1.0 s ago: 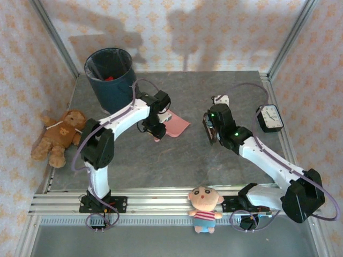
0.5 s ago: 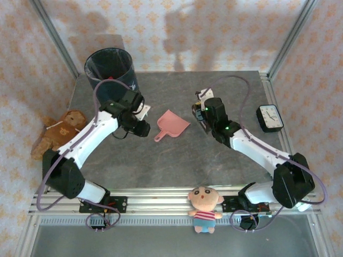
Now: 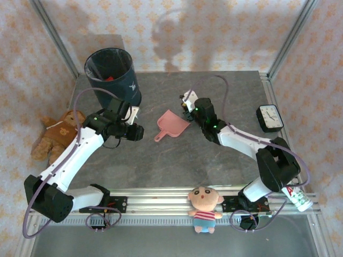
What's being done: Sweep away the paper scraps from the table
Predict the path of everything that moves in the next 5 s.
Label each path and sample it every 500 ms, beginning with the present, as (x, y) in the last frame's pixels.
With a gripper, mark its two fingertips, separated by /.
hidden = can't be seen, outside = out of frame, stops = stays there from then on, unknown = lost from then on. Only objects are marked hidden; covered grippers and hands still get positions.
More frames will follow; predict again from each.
dark hand brush: (192, 114) (187, 117) (184, 119) (182, 121) (180, 124) (178, 126) (176, 127) (176, 128) (177, 128) (179, 127) (180, 126)
robot's left gripper: (135, 133)/(141, 134) (134, 133)/(141, 134) (134, 134)/(141, 135) (134, 135)/(140, 136) (133, 136)/(140, 137) (133, 136)/(140, 137) (133, 136)/(140, 137) (133, 136)/(140, 137) (133, 135)/(141, 136) (123, 128)/(132, 130) (106, 124)/(115, 124)
robot's right gripper: (186, 103)/(189, 101) (177, 106)/(180, 103) (173, 110)/(176, 107) (170, 117)/(175, 112) (167, 125)/(173, 118) (164, 132)/(170, 124) (165, 137)/(172, 127) (165, 142)/(173, 130) (168, 149)/(175, 136) (170, 140)/(180, 127) (192, 124)/(207, 118)

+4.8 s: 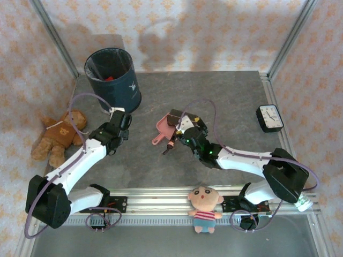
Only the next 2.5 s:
robot's left gripper: (112, 127)/(121, 127) (98, 122)/(111, 121) (97, 122)/(112, 121) (99, 119)/(114, 117) (103, 119)/(118, 117) (102, 121)/(120, 119)
robot's right gripper: (182, 129)/(195, 120) (214, 119)/(231, 117) (239, 125)/(258, 130) (247, 126)/(265, 134) (244, 121)/(261, 128) (238, 121)/(255, 128)

